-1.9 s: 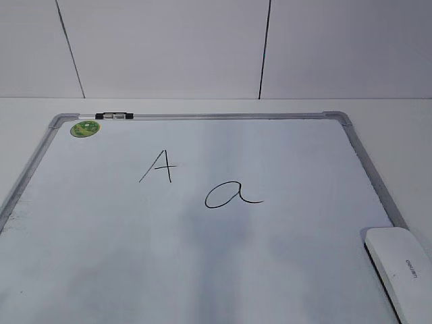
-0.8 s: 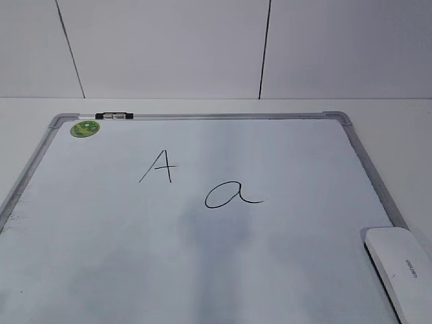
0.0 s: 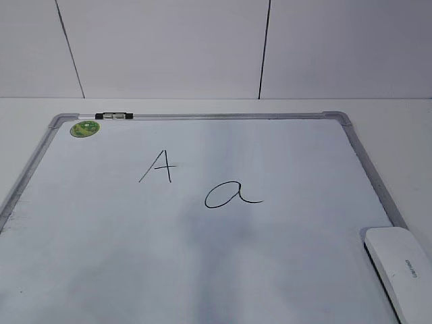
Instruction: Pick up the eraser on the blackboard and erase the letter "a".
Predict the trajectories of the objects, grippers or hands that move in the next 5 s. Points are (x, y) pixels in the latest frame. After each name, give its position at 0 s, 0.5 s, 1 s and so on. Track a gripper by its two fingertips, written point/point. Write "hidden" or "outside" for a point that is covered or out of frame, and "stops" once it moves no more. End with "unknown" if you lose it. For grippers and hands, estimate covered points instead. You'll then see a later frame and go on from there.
robot's right gripper: outside outside outside outside outside outside (420, 278)/outside (405, 259)/outside (396, 279)/outside (386, 270)/outside (381, 280)/outside

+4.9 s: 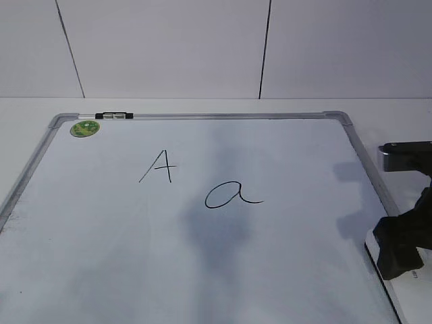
white board eraser: (408, 281) (408, 281) (408, 281) (408, 281) (408, 281) (408, 281) (408, 281) (408, 281) (408, 281) (411, 285) (419, 284)
robot's right gripper: (383, 280)/outside (378, 280)/outside (375, 281)/(429, 275) (374, 282)/(428, 277) (380, 286)/outside (381, 287)/outside (383, 287)/(430, 282) (384, 287)/(430, 282) (384, 288)/(431, 283) (387, 292)/outside (393, 293)/outside

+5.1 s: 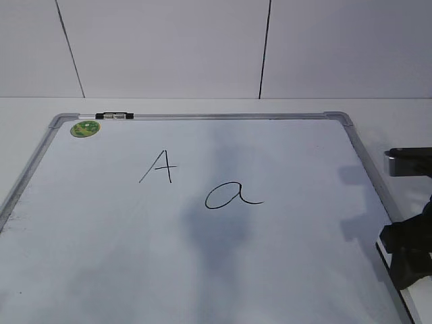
white board eraser: (421, 283) (431, 271) (431, 271) (431, 271) (431, 271) (431, 270) (431, 268) stops
robot's left gripper: outside outside outside outside outside outside outside outside/(16, 156) (8, 166)/(29, 166) (21, 170)/(37, 170) (25, 180)/(40, 180)
robot's right gripper: (396, 291)/outside (416, 282)/outside outside outside outside outside outside outside stops

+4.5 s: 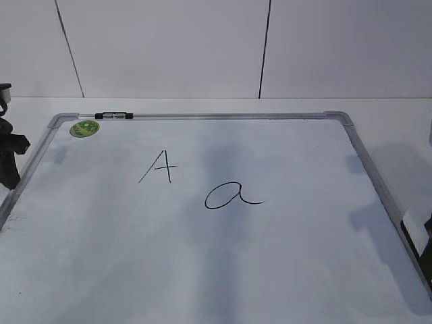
white board eraser: (431, 265) (431, 265) (431, 265) (431, 260) (417, 227) (358, 211) (304, 200) (285, 192) (269, 192) (264, 192) (256, 195)
robot's left gripper: (21, 170)/(37, 170) (25, 179)/(40, 180) (31, 182)/(37, 182) (32, 181)/(37, 181) (32, 182)/(37, 182) (32, 182)/(37, 182) (33, 176)/(38, 177) stops
robot's right gripper: outside outside outside (427, 277)/outside (408, 231)/outside (323, 213)/(365, 203) (282, 201)/(319, 191) (263, 189)/(298, 179) (244, 192)/(278, 180) (245, 192)/(278, 181) (237, 183)/(270, 172)

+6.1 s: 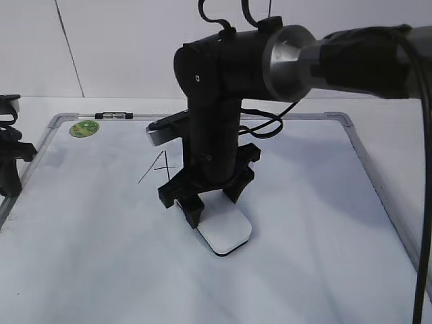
white board eraser: (214, 220) (251, 197) (264, 191) (220, 205) (242, 140) (313, 136) (358, 164) (381, 182) (374, 188) (371, 188) (366, 187)
robot's right gripper: (192, 225)/(225, 206) (229, 201)/(261, 187) (250, 190)/(282, 177) (194, 219)/(226, 199) (216, 134)/(250, 118) (300, 133)/(337, 123) (351, 174)/(392, 167) (355, 175)/(395, 174) (349, 187)/(387, 185) (349, 184)/(387, 183) (344, 184)/(384, 183)

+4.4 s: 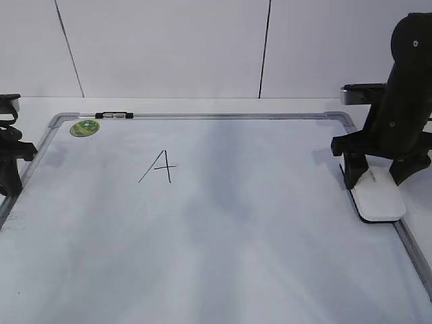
white board eraser: (373, 189) (367, 186) (363, 188) stops
robot's left gripper: (34, 177)/(39, 178) (34, 177)/(39, 178) (34, 177)/(39, 178) (34, 177)/(39, 177) (28, 155)/(46, 156) (4, 102)/(26, 102) outside outside outside outside outside
robot's right gripper: (351, 187)/(389, 185) (346, 184)/(384, 183) (344, 184)/(386, 184) (359, 160)/(403, 157) (393, 169)/outside (431, 186)/outside outside outside outside outside outside

